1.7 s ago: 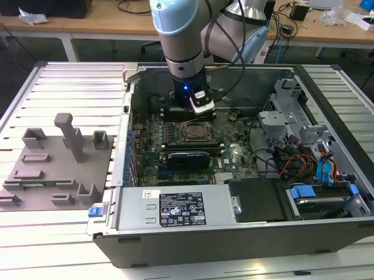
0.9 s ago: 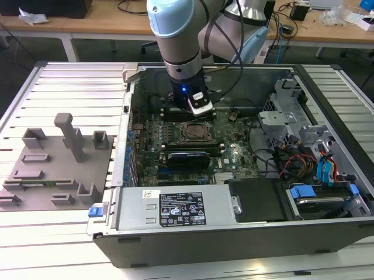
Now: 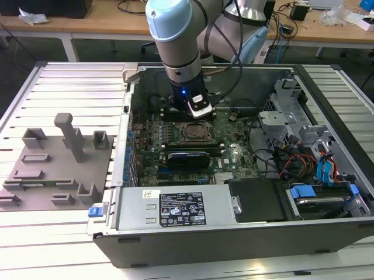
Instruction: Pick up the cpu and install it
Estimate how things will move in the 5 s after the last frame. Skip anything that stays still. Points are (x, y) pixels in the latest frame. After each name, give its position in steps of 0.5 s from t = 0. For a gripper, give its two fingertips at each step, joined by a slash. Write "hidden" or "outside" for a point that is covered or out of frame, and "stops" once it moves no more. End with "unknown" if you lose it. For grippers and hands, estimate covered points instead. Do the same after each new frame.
gripper: (197, 125)/(197, 125) (197, 126)/(197, 126) (197, 126)/(197, 126) (199, 126)/(198, 126) (199, 125)/(198, 125) (199, 124)/(199, 124) (199, 123)/(199, 123) (198, 127)/(198, 127) (198, 131)/(197, 131) (197, 136)/(197, 136) (197, 136)/(196, 136)

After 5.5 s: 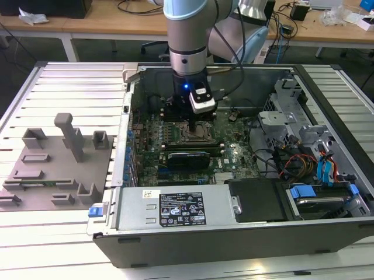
gripper: (192, 137)/(192, 137) (191, 137)/(191, 137) (193, 136)/(193, 136) (197, 136)/(197, 136) (198, 136)/(197, 136) (198, 133)/(198, 133) (198, 130)/(198, 130) (199, 128)/(198, 128) (199, 129)/(198, 129) (199, 132)/(199, 132) (199, 133)/(199, 133)

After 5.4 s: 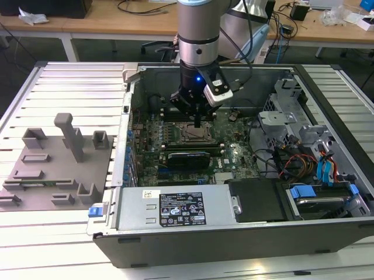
gripper: (197, 133)/(197, 133) (197, 133)/(197, 133) (197, 133)/(197, 133) (197, 133)/(197, 133) (197, 133)/(197, 133) (197, 133)/(196, 133) (196, 133)/(196, 133) (196, 133)/(196, 133) (197, 136)/(197, 136) (197, 139)/(197, 139) (198, 143)/(198, 143)

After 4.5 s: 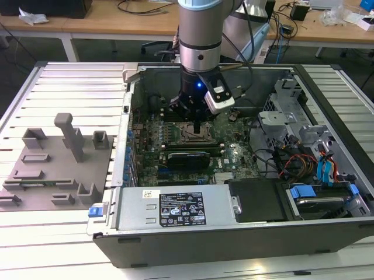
gripper: (197, 139)/(197, 139) (198, 143)/(198, 143) (198, 144)/(198, 144) (197, 144)/(197, 144) (197, 145)/(197, 145) (197, 145)/(197, 145) (197, 145)/(197, 145) (197, 145)/(197, 145) (196, 146)/(196, 146) (194, 147)/(194, 147) (191, 148)/(191, 148)

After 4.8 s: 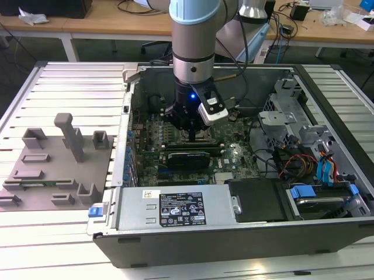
gripper: (192, 147)/(192, 147) (189, 148)/(189, 148) (185, 149)/(185, 149) stops

